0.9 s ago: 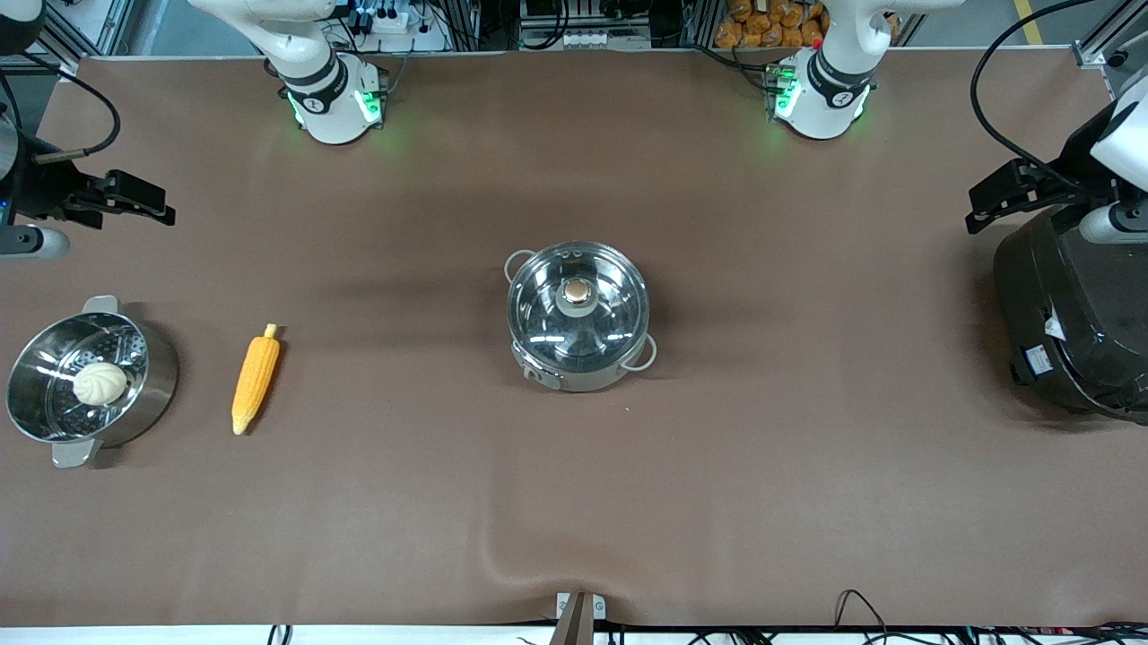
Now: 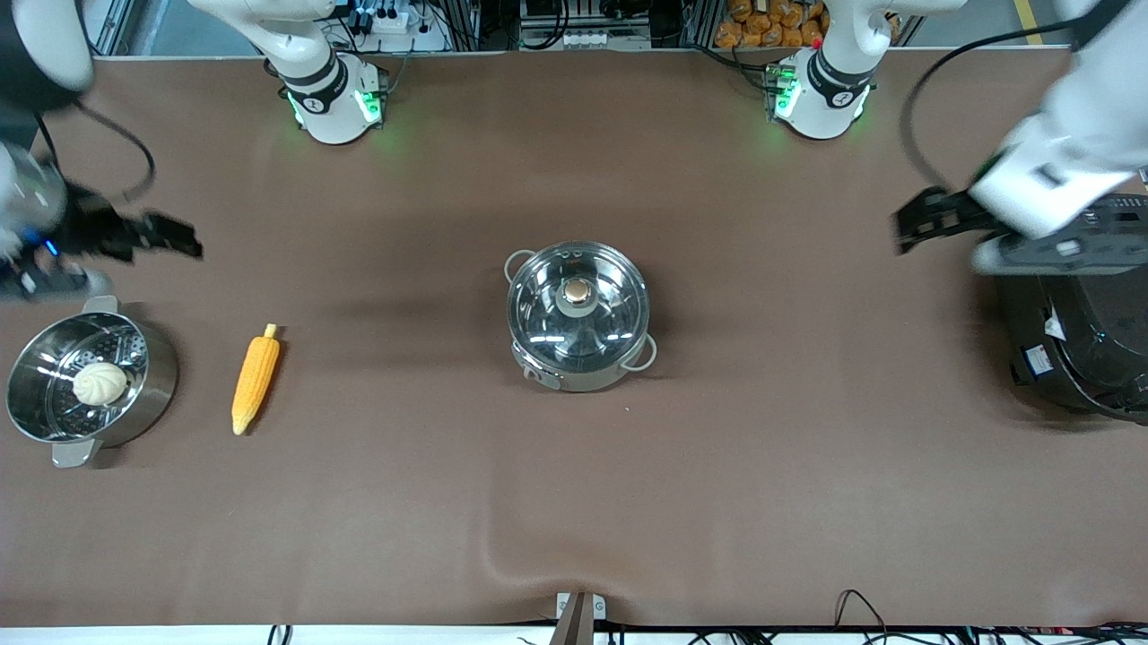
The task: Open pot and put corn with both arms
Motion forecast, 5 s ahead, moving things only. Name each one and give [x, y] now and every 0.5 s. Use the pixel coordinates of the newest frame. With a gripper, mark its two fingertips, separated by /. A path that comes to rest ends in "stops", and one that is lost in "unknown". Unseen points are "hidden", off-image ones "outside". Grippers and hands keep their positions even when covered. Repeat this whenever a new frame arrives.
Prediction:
yellow corn cob: [255, 378] [255, 378] [255, 378] [255, 378] [255, 378] [255, 378] [255, 378] [255, 379] [269, 386] [312, 396] [378, 385]
glass pot lid with knob: [578, 305] [578, 305] [578, 305] [578, 305] [578, 305] [578, 305] [578, 305] [595, 295] [699, 284] [828, 301] [830, 307]
robot's left gripper: [904, 248]/[981, 249] [699, 301]/[763, 285] [587, 310]/[643, 292] [560, 304]/[613, 288] [547, 309]/[598, 294] [558, 306]/[592, 296] [562, 304]/[589, 296] [563, 297]/[591, 289] [702, 268]/[738, 262] [825, 298]/[856, 292] [823, 303]/[849, 298]
robot's right gripper: [136, 256]/[199, 251] [200, 341]/[251, 340] [193, 362]/[246, 359] [212, 359]/[261, 355] [223, 371]/[269, 363] [222, 370]/[266, 361] [227, 373]/[271, 364] [242, 372]/[267, 367] [250, 382]/[271, 374] [304, 396]/[321, 385] [373, 383]/[387, 367]

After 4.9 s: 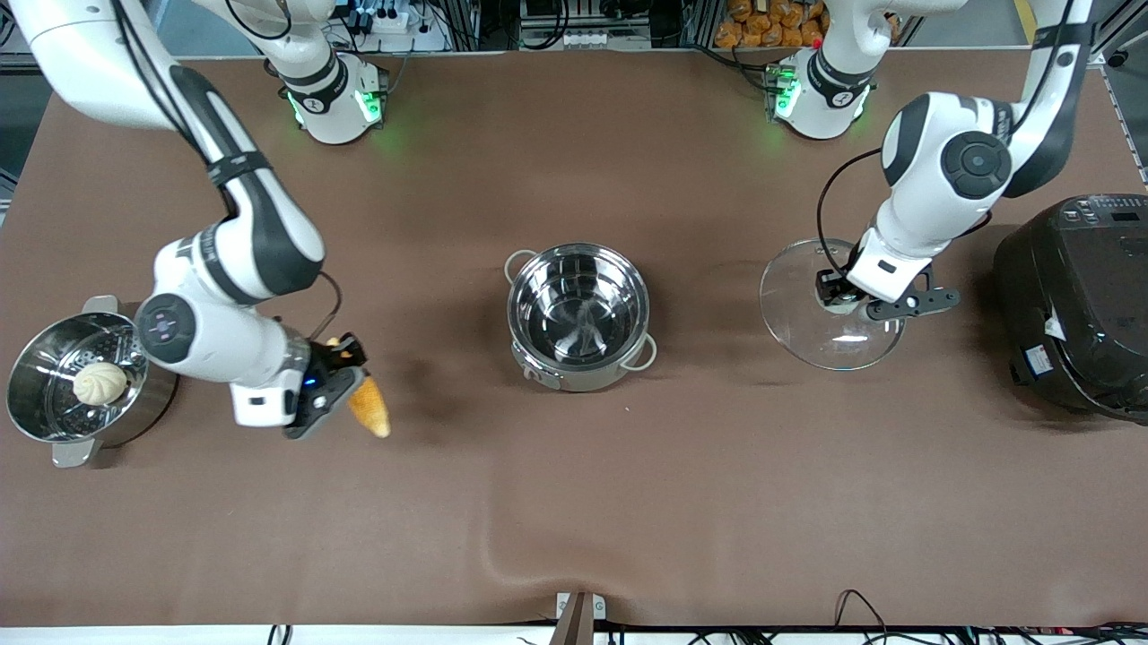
yellow corn cob: [357, 391] [430, 372] [502, 353] [556, 337] [572, 320] stops
glass pot lid with knob: [832, 305] [825, 314] [817, 323] stops
robot's left gripper: [827, 301]/[855, 296] [818, 311]/[843, 308] [809, 326]/[833, 322] [822, 342]/[872, 335] [878, 301]/[947, 293] [902, 282]/[973, 274] [951, 252]/[1027, 240] [973, 240]/[1050, 227] [976, 244]/[1051, 229] [959, 247]/[1032, 238] [947, 228]/[1021, 224]
robot's right gripper: [346, 389]/[361, 374] [447, 363]/[460, 345] [500, 344]/[513, 327] [526, 337]/[539, 320] [553, 316]/[565, 301] [520, 338]/[555, 303] [385, 371]/[436, 343] [285, 373]/[340, 356] [263, 330]/[321, 310] [141, 275]/[208, 267] [52, 215]/[128, 215]

